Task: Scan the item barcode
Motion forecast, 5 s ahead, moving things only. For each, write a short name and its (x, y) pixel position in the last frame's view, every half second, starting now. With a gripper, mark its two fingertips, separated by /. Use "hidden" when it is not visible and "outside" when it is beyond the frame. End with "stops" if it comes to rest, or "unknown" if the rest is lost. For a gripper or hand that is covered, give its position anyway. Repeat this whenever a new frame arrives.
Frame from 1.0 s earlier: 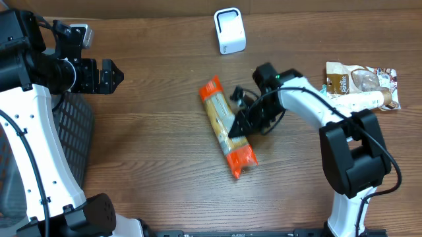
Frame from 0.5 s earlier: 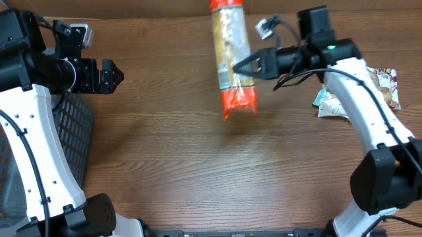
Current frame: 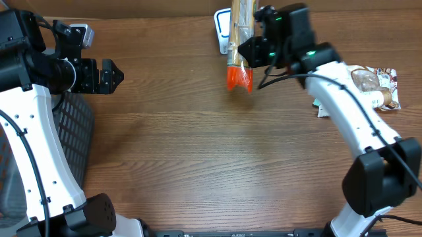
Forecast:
spaghetti pack with orange ends: (242, 33) (229, 25) (216, 18) (213, 14) (210, 11) (240, 24) (291, 46) (305, 66) (310, 87) (314, 107) (315, 111)
robot's right gripper: (241, 47)/(243, 47) (239, 20)/(241, 18) (232, 23)/(233, 21) (229, 16)/(229, 14) (228, 14)/(229, 11) (229, 29)/(230, 27) (288, 52)/(291, 51) (317, 113)/(320, 113) (312, 119)/(336, 118) (318, 58)/(353, 58) (333, 30)/(372, 31)

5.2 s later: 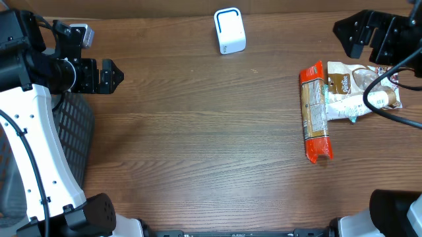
robot's left gripper: (86, 72)/(121, 76) (86, 72)/(121, 76) (86, 72)/(121, 76) (86, 72)/(121, 76) (86, 72)/(121, 76) (86, 72)/(121, 76) (86, 72)/(121, 76) (88, 81)/(129, 92) (125, 98)/(164, 115) (131, 130)/(166, 140) (133, 134)/(168, 144)
robot's right gripper: (340, 29)/(381, 33) (374, 25)/outside (337, 90)/(385, 82) (320, 127)/(357, 124) (314, 134)/(350, 130) stops

